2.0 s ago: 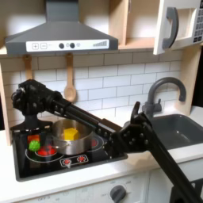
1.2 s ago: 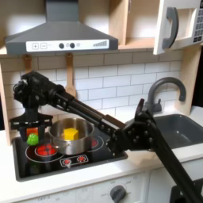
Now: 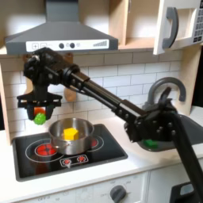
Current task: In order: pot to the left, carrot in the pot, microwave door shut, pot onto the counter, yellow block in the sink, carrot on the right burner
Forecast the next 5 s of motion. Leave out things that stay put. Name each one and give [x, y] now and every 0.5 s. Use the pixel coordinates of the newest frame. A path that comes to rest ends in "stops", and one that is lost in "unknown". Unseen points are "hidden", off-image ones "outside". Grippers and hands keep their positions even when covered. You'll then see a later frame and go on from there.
orange toy carrot with green top: [40, 112] [57, 111] [66, 115] [72, 115] [75, 126] [80, 126] stops
gripper: [40, 113] [57, 112] [66, 116] [73, 117] [75, 119] [81, 119] [85, 119] [95, 119] [95, 119] [97, 120] [104, 118]

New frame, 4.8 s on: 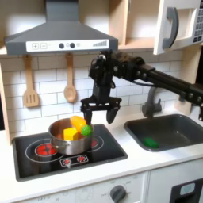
white microwave door: [182, 22] [182, 22] [182, 22] [182, 22] [182, 22] [182, 22] [182, 22] [181, 22] [179, 21] [177, 21] [174, 21]
gripper: [99, 118] [113, 117] [129, 115] [142, 113] [157, 111] [168, 109] [172, 106] [166, 100] [157, 97] [151, 95] [145, 93]

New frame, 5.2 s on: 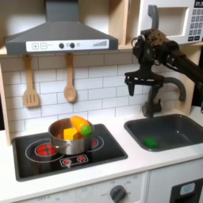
white microwave door: [173, 21] [171, 20] [169, 20] [168, 20] stops
gripper: [143, 92] [138, 90] [136, 88] [134, 87] [132, 87] [131, 86] [131, 85] [130, 86] [125, 95] [111, 98] [98, 103]

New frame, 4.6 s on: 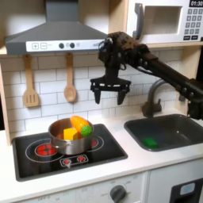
orange toy carrot with green top: [81, 126] [81, 126] [81, 126] [81, 126] [82, 126] [82, 126] [79, 136] stops
yellow block: [71, 134] [71, 134] [71, 134] [71, 134] [71, 134] [70, 135] [66, 136] stops
gripper: [108, 99] [96, 104] [87, 110] [80, 116] [81, 118] [80, 121] [79, 123] [79, 123] [74, 129] stops

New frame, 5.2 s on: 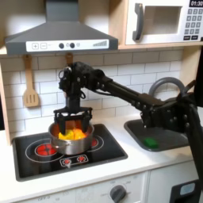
orange toy carrot with green top: [79, 136] [79, 136] [78, 137] [74, 139] [68, 141] [62, 142] [61, 143] [63, 142] [65, 142] [69, 141] [74, 139]
silver metal pot: [71, 137] [71, 137] [70, 137] [66, 139] [59, 142] [54, 144] [53, 144] [55, 144] [58, 143] [61, 141] [66, 140]
yellow block: [66, 136] [67, 136] [65, 137] [61, 139] [54, 141] [48, 142] [47, 143] [50, 142] [53, 141] [58, 140] [63, 138]
gripper: [72, 128] [68, 129] [66, 134] [62, 135] [53, 137] [45, 138] [44, 137] [48, 142] [54, 141] [62, 142] [69, 139]

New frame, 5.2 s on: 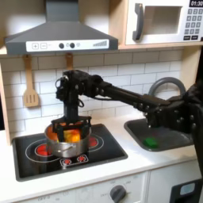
orange toy carrot with green top: [75, 138] [84, 137] [94, 136] [104, 135] [114, 134] [122, 134] [128, 135] [129, 135] [129, 135] [128, 135] [126, 136]
silver metal pot: [68, 139] [77, 138] [87, 137] [97, 136] [108, 136] [116, 135] [122, 136] [123, 137] [123, 137] [122, 137] [120, 138]
yellow block: [65, 138] [73, 137] [82, 136] [92, 134] [102, 133] [110, 133] [115, 132] [113, 132] [113, 133] [113, 133] [111, 134]
gripper: [72, 138] [81, 137] [92, 135] [102, 134] [112, 134] [120, 134] [128, 134] [129, 133] [122, 125] [115, 126] [110, 129]

